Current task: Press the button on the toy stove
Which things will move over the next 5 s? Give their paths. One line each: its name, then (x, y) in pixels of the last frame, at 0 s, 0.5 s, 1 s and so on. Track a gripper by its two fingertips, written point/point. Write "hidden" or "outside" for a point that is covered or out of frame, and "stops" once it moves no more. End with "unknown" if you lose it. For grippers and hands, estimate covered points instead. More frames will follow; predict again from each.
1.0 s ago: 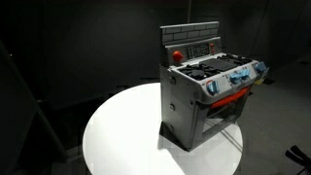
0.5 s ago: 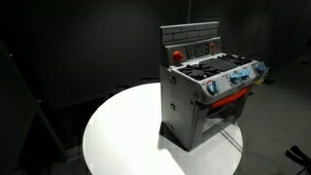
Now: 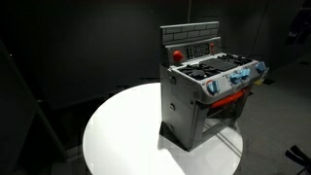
black robot gripper: (288, 43)/(301, 43) (264, 43)/(278, 40) (245, 44)/(259, 41) (228, 47)/(243, 42) (219, 47)/(234, 42) (215, 47)/(231, 42) (214, 47)/(229, 42) (215, 47)/(230, 42) (218, 48)/(233, 43) (221, 48)/(236, 42) (220, 47)/(236, 41)

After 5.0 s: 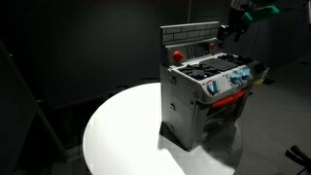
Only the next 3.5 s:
black robot gripper: (220, 47)/(236, 41) (218, 47)/(234, 42) (217, 48)/(233, 42) (215, 48)/(231, 42) (213, 48)/(228, 42) (213, 48)/(228, 42) (220, 47)/(235, 42) (232, 46)/(250, 41)

